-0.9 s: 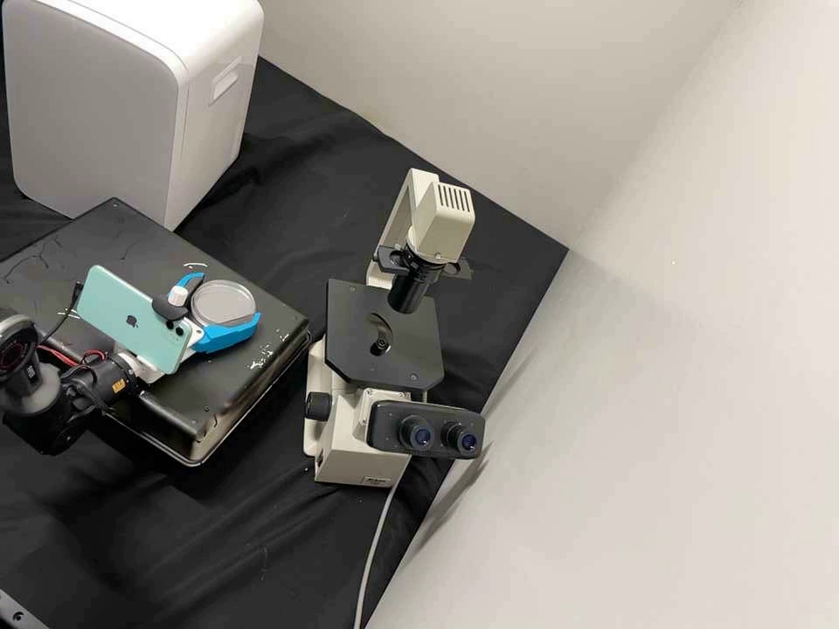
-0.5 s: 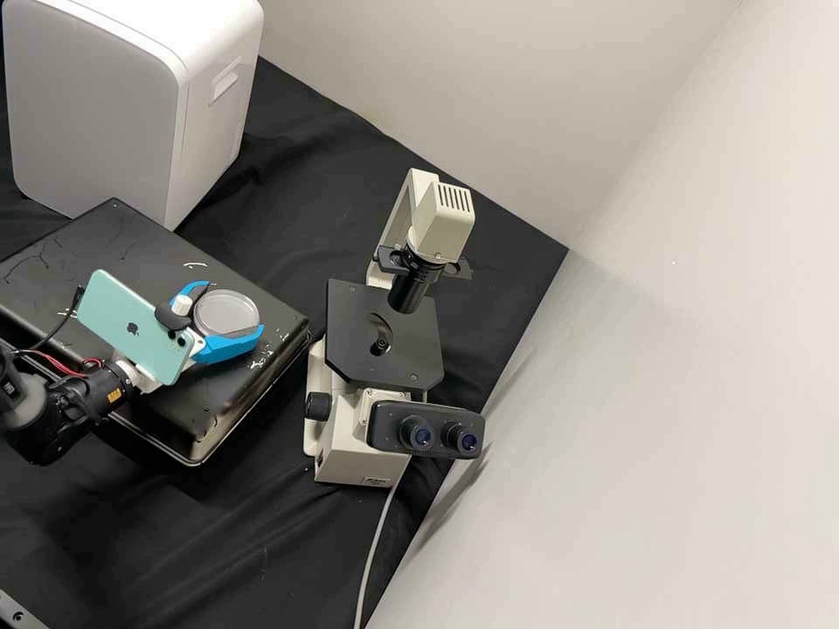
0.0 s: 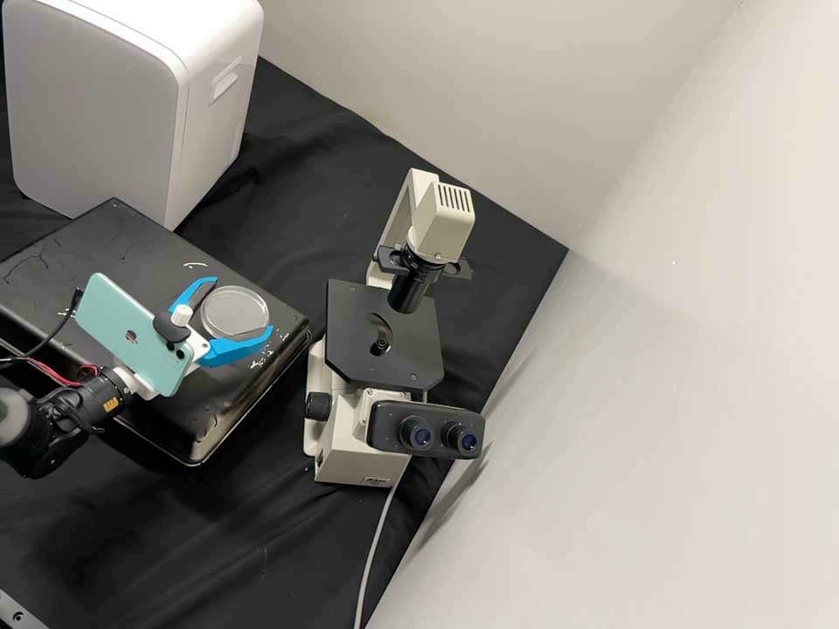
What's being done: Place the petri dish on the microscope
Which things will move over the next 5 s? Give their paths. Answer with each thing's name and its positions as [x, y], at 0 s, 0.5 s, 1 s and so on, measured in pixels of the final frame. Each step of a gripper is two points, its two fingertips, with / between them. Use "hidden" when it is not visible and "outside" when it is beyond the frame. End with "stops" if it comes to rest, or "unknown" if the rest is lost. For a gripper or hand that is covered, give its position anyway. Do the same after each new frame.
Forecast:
clear petri dish: [235, 314] [248, 313] [264, 305] [271, 290] [280, 280] [303, 296] [329, 317] [340, 324] [349, 328] [360, 330] [370, 330]
blue two-finger gripper: [218, 278]/[273, 328] [231, 274]/[286, 329] [247, 265]/[303, 323] [254, 248]/[310, 307] [263, 242]/[317, 294] [288, 259]/[339, 311] [318, 279]/[363, 333] [330, 288]/[374, 341] [340, 293]/[383, 345] [351, 295]/[392, 346] [362, 295]/[401, 346]

